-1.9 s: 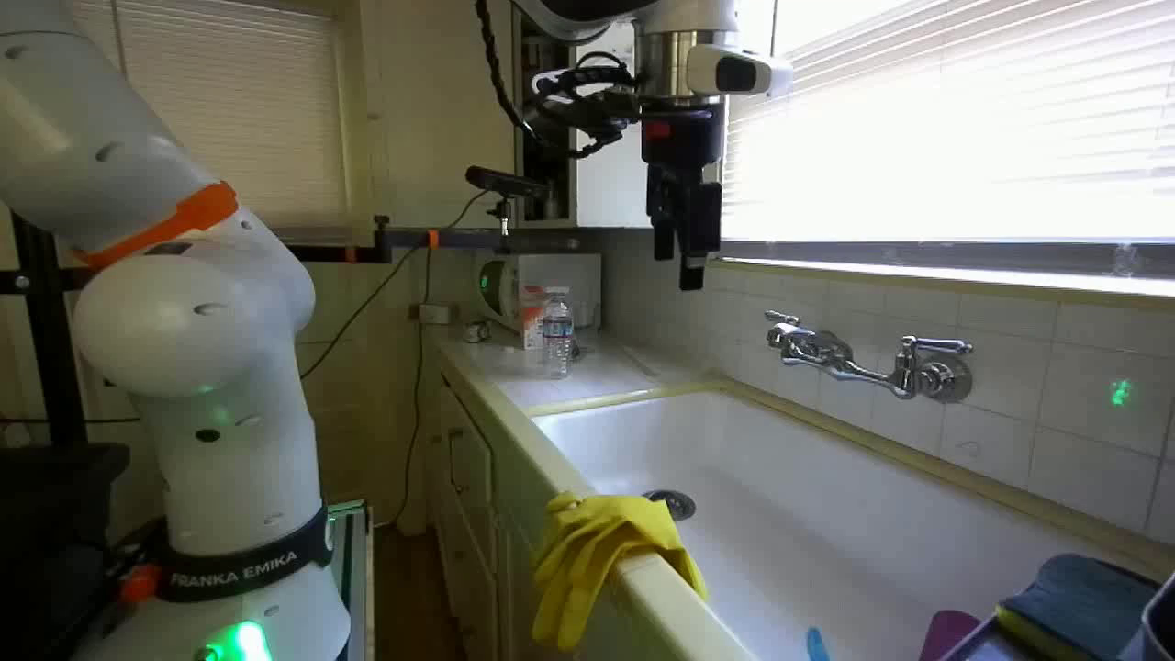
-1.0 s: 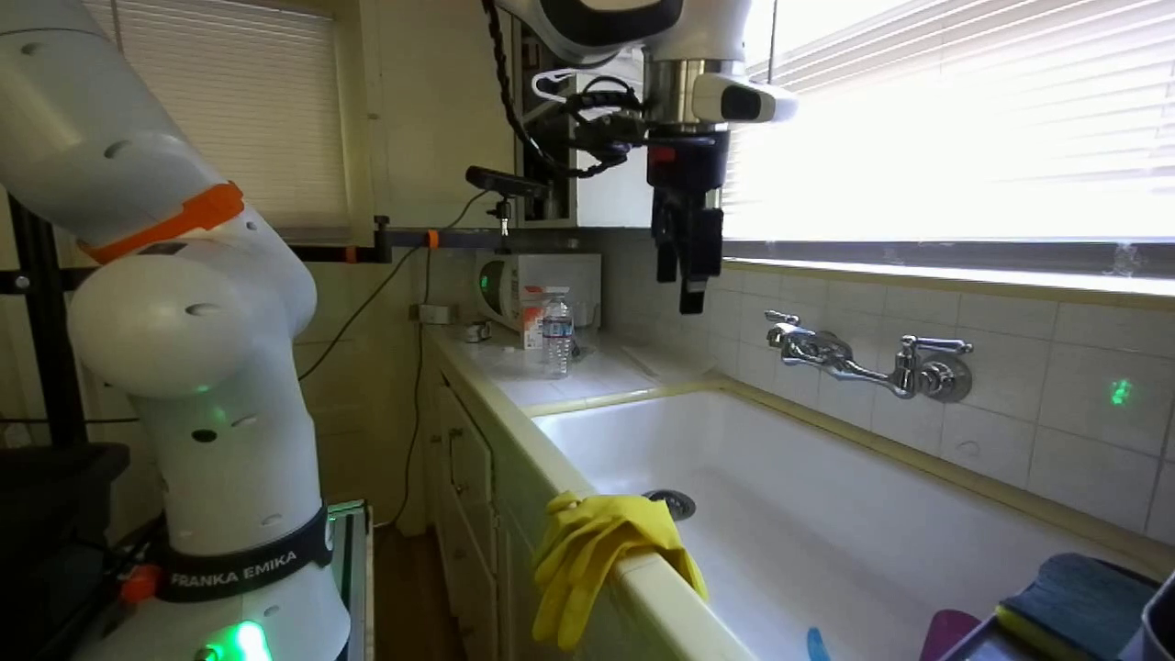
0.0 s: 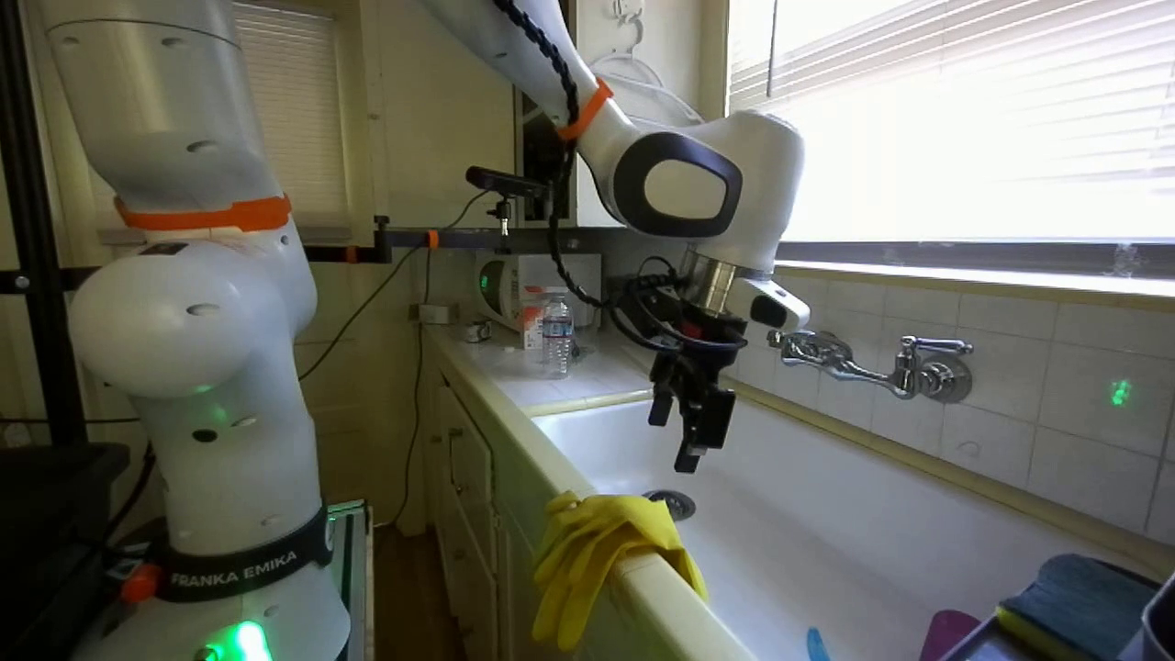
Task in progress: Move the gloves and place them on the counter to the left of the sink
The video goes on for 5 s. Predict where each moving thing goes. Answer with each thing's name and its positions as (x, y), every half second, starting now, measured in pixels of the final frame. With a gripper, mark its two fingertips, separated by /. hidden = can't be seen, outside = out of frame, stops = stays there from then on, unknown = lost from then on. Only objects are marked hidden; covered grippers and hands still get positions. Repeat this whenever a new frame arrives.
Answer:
yellow rubber gloves: (608, 556) (608, 556) (608, 556) (608, 555) (610, 555) (606, 527) (617, 502) (645, 456) (653, 414) (652, 382) (650, 371)
gripper: (683, 470)/(656, 428) (673, 512)/(643, 465) (671, 541)/(636, 491) (662, 552)/(630, 512) (636, 529)/(627, 518) (620, 491)/(618, 488) (632, 470)/(630, 467) (649, 422)/(647, 420) (653, 385)/(650, 384) (651, 358)/(648, 356) (646, 350)/(643, 349)

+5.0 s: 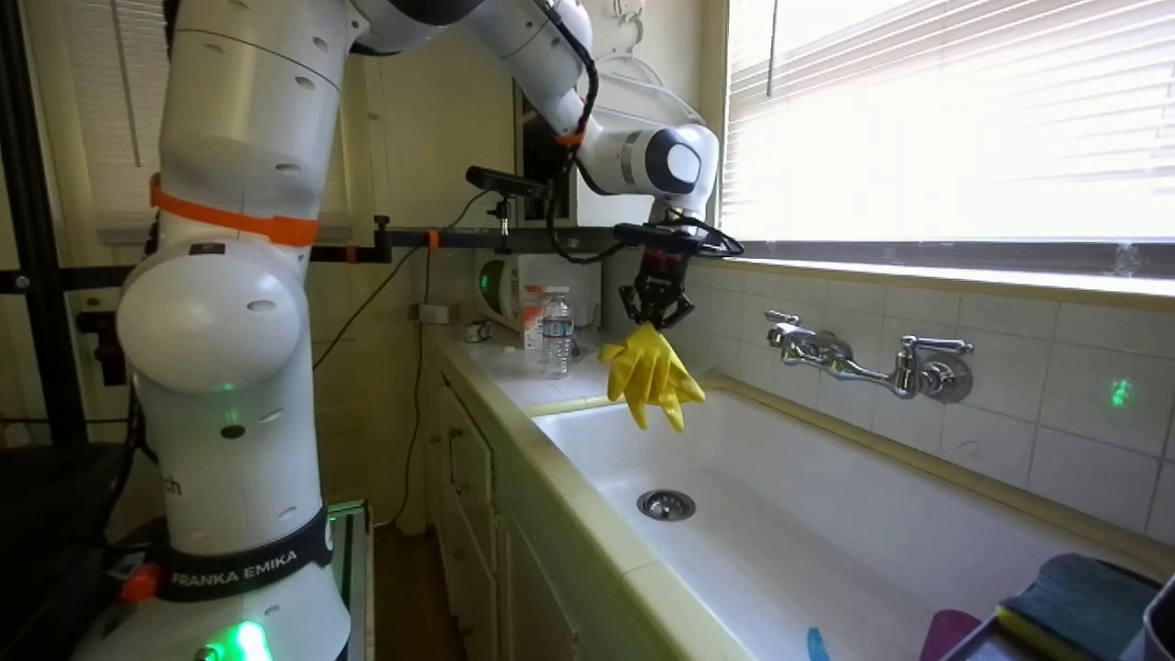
yellow rubber gloves: (650, 371) (662, 369) (659, 356) (653, 345) (645, 341) (638, 338) (632, 334) (626, 336) (622, 345) (617, 355) (616, 361)
gripper: (646, 350)/(643, 349) (655, 349)/(653, 348) (659, 336)/(656, 335) (645, 322)/(642, 321) (642, 319)/(639, 319) (642, 319)/(640, 318) (634, 310)/(632, 310) (625, 308)/(623, 307) (620, 311)/(618, 310) (623, 314)/(608, 304) (631, 314)/(601, 293)

